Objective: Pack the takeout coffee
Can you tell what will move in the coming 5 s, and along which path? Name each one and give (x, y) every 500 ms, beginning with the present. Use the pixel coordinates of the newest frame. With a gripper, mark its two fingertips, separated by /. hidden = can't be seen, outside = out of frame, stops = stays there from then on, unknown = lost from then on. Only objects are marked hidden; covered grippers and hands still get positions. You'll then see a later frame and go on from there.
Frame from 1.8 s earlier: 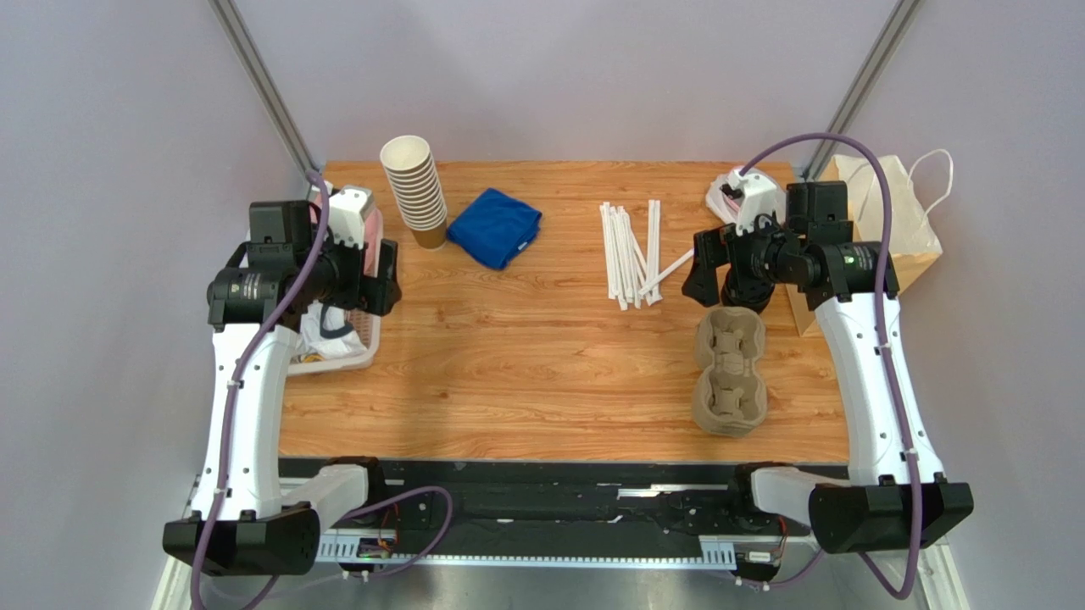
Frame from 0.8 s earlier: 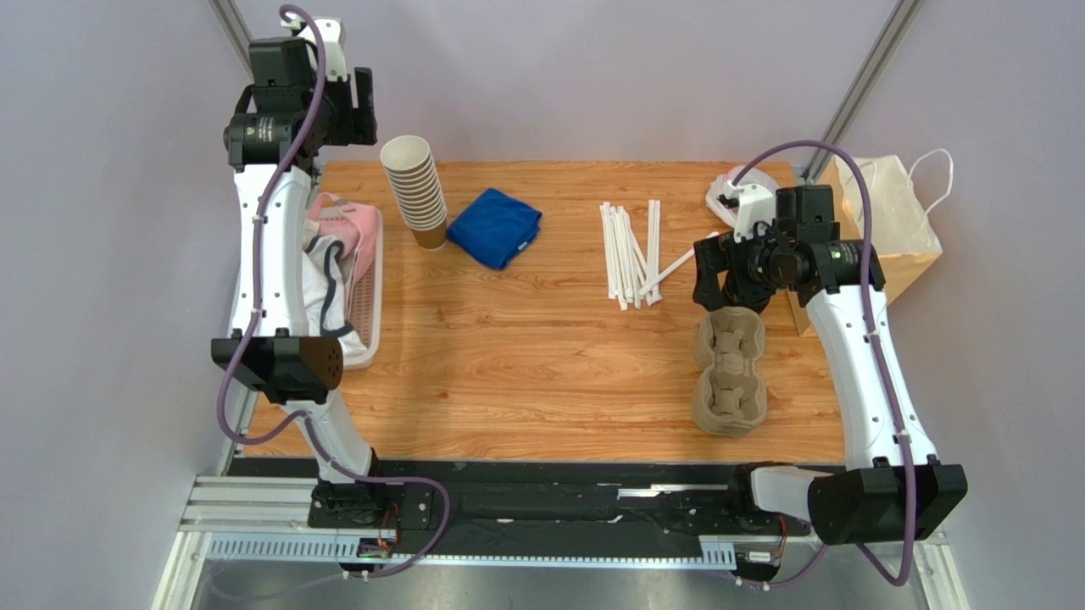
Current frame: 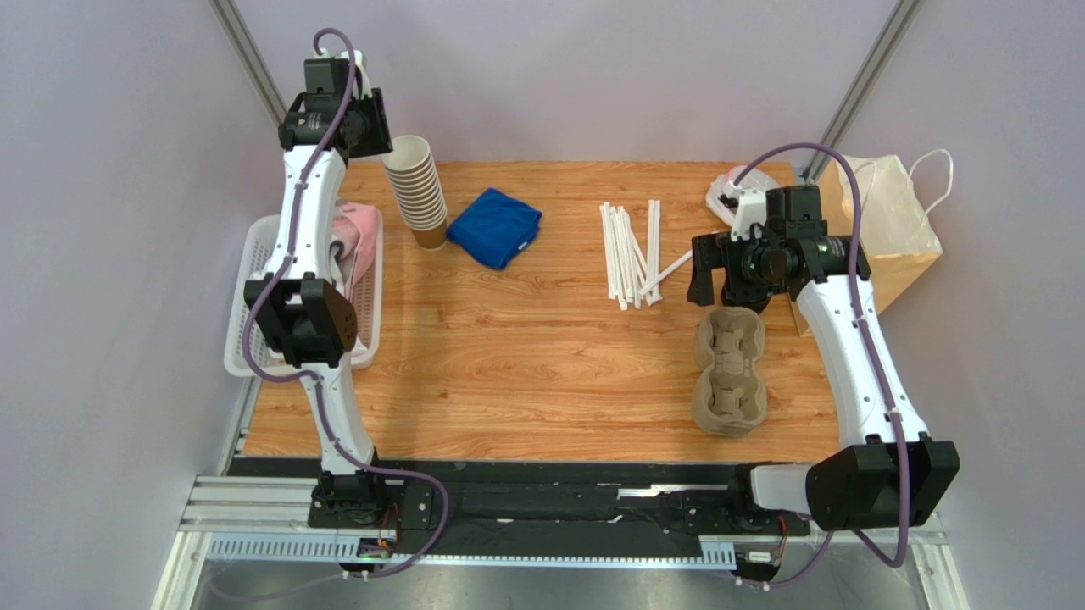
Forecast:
brown paper cup: (409, 166) (409, 166) (409, 166) (410, 163) (408, 154) (404, 136) (432, 170) (477, 281) (518, 327) (536, 342) (543, 350)
robot's left gripper: (370, 146)/(389, 142) (378, 148)/(382, 147) (375, 147)/(379, 146) (379, 150)/(382, 150) (382, 148)/(382, 148) (376, 126)/(376, 126) (361, 74)/(361, 74) (461, 262)/(461, 262) (504, 307)/(504, 307) (530, 317)/(530, 317) (535, 326)/(539, 329)

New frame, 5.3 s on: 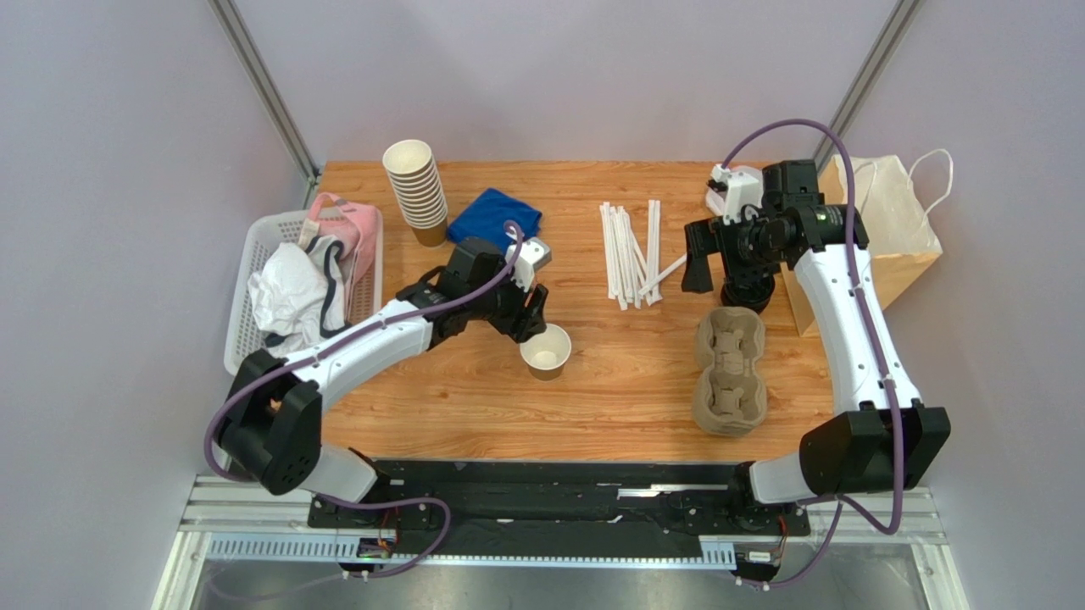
robot's left gripper: (527, 311)/(546, 328) (493, 246)/(532, 276) (475, 267)/(516, 293) (479, 268)/(519, 293) (479, 267)/(519, 293) (480, 266)/(520, 291) (481, 267)/(521, 292) (485, 269)/(524, 293) (517, 280)/(552, 297) (624, 257)/(643, 255) (692, 263)/(695, 261)
robot's right gripper: (685, 287)/(730, 275) (719, 263)/(762, 255) (727, 264)/(752, 261) (722, 274)/(735, 274) (720, 279)/(732, 278) (729, 283)/(730, 283) (734, 282)/(734, 282) stops

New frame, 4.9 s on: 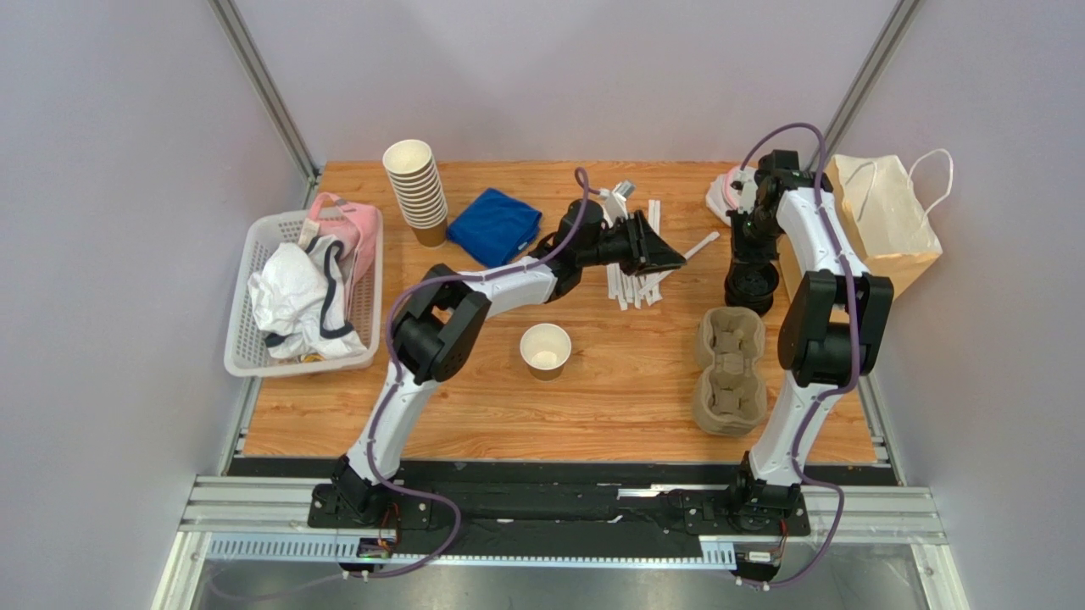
black cup lid: (754, 280) (753, 280) (751, 281) (749, 281) (749, 281) (756, 283) (761, 280) (761, 264) (734, 230) (669, 246) (595, 300)
robot's left gripper: (682, 264)/(687, 260) (711, 268)/(711, 268) (719, 277)/(719, 277) (725, 281)/(725, 281) (726, 284)/(726, 284) (729, 283)/(729, 283) (730, 284)/(730, 284) (728, 280)/(730, 279) (659, 224)/(673, 219) (513, 246)/(530, 304) (536, 312)/(534, 369)
robot's right gripper: (734, 276)/(734, 276) (733, 276)/(733, 276) (732, 276)/(732, 276) (730, 276)/(730, 276) (730, 276)/(730, 276) (736, 279)/(736, 279) (741, 276)/(741, 276) (741, 259)/(741, 259) (722, 217)/(722, 217) (676, 222)/(676, 222) (596, 297)/(596, 297)

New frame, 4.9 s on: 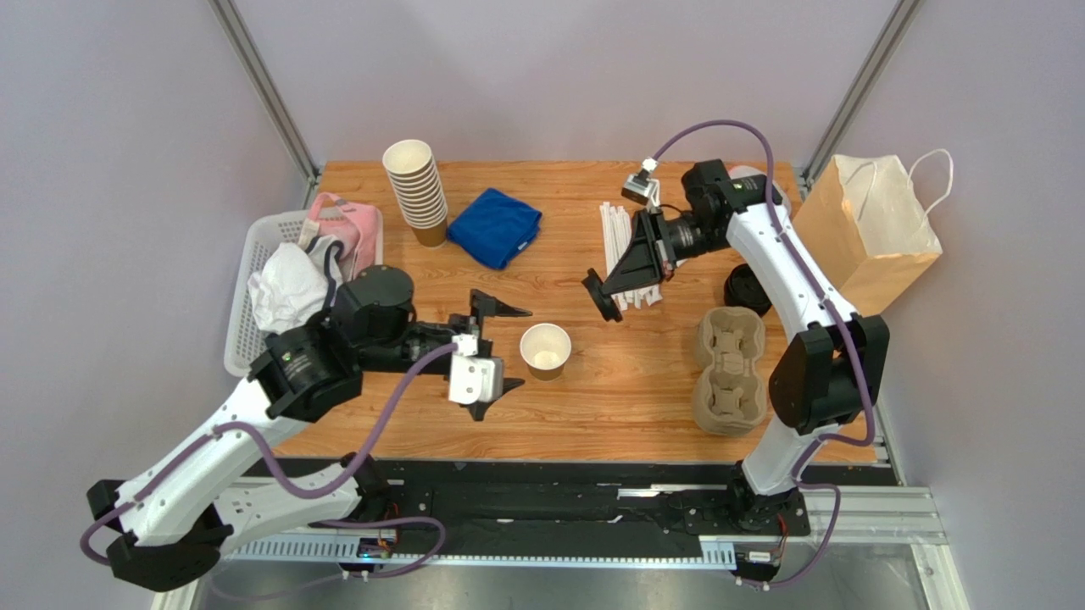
black cup lid: (602, 295) (573, 319) (552, 350) (549, 359) (553, 351) (560, 354) (561, 354) (554, 328) (542, 298) (540, 290) (540, 288)
robot's left gripper: (531, 315)/(525, 378) (535, 288)/(549, 343) (553, 323)/(549, 374) (549, 360)/(546, 373) (557, 334)/(557, 344) (563, 350)/(564, 354) (564, 352)/(565, 355) (502, 273)/(522, 289) (492, 279)/(506, 286) (509, 276)/(516, 279) (519, 277)/(523, 280)
robot's right gripper: (604, 289)/(604, 289) (578, 316)/(578, 316) (556, 354)/(556, 354) (554, 355)/(552, 353) (605, 301)/(618, 278) (585, 374)/(596, 340) (573, 354)/(576, 346) (564, 338)/(564, 338) (547, 293)/(547, 294) (543, 284)/(543, 284) (544, 283)/(544, 284)

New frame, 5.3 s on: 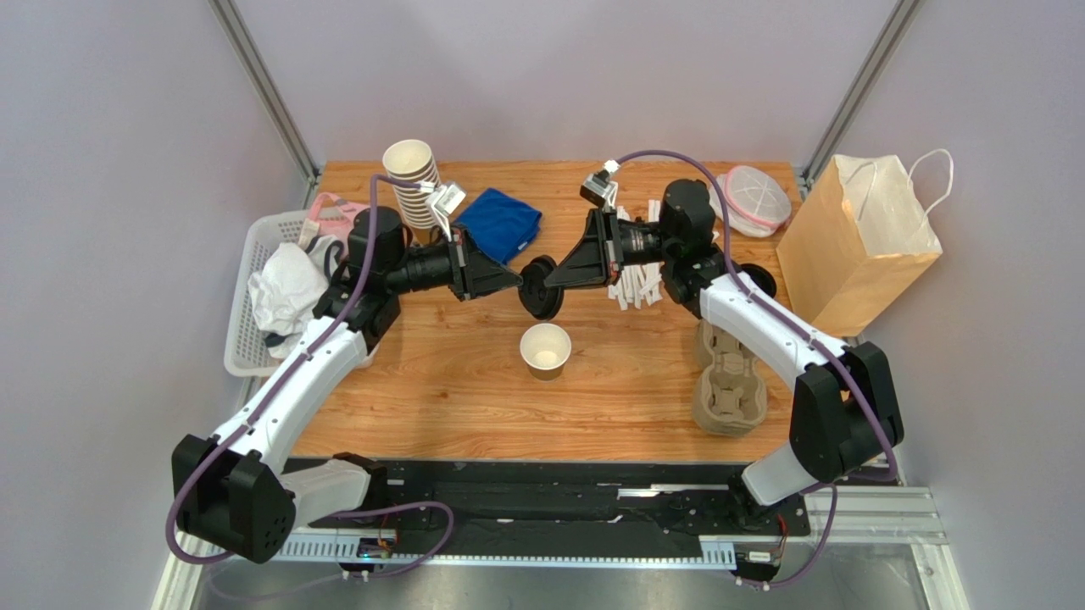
black cup lid: (541, 288) (536, 297) (538, 320) (540, 341) stops
robot's left gripper: (522, 279)/(522, 279) (513, 284)/(513, 284) (527, 318)/(527, 318) (527, 324)/(527, 324) (533, 327)/(533, 327) (533, 329)/(533, 329) (532, 329)/(532, 329) (533, 330)/(533, 330) (528, 319)/(543, 328) (476, 266)/(509, 277) (529, 331)/(535, 328)
robot's right gripper: (545, 282)/(545, 282) (564, 270)/(569, 283) (614, 300)/(630, 297) (600, 337)/(615, 330) (590, 338)/(604, 330) (581, 344)/(594, 336) (580, 345)/(593, 336) (578, 347)/(591, 339) (577, 345)/(590, 337) (566, 332)/(577, 325) (545, 333)/(552, 335)

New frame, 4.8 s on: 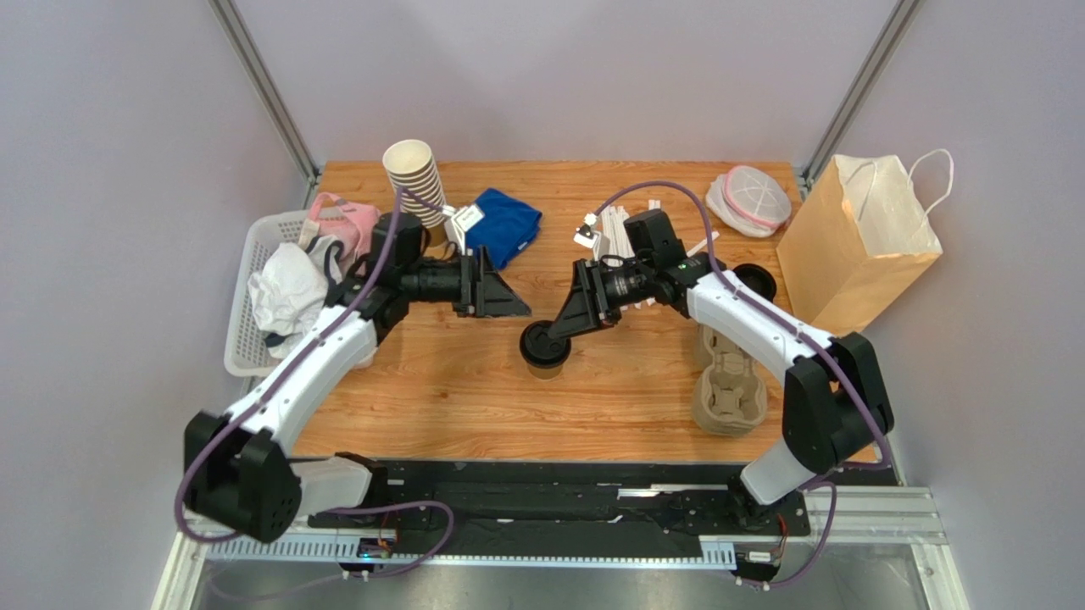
robot's left gripper: (518, 310)/(530, 310) (544, 331)/(546, 330) (543, 348)/(543, 348) (541, 349)/(541, 349) (542, 349)/(542, 349) (542, 348)/(542, 348) (543, 344)/(543, 344) (534, 317)/(534, 317) (540, 359)/(540, 359) (547, 354)/(547, 354) (549, 353)/(549, 353)
robot's right gripper: (549, 333)/(557, 334) (544, 339)/(545, 340) (544, 349)/(544, 349) (545, 350)/(545, 350) (548, 349)/(548, 349) (548, 350)/(548, 350) (544, 351)/(544, 351) (544, 342)/(544, 342) (545, 354)/(545, 354) stops

